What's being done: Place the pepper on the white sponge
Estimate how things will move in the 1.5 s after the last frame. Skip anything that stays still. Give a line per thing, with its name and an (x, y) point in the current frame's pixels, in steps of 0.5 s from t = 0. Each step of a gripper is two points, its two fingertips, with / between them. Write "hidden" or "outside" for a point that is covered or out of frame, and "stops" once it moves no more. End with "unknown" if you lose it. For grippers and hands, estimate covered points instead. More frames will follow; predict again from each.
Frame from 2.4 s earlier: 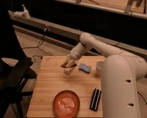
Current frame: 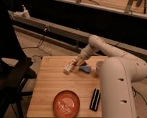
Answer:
robot's right gripper: (77, 65)/(77, 63) (77, 66)/(76, 62) (78, 66)/(77, 62) (78, 68)/(78, 61)

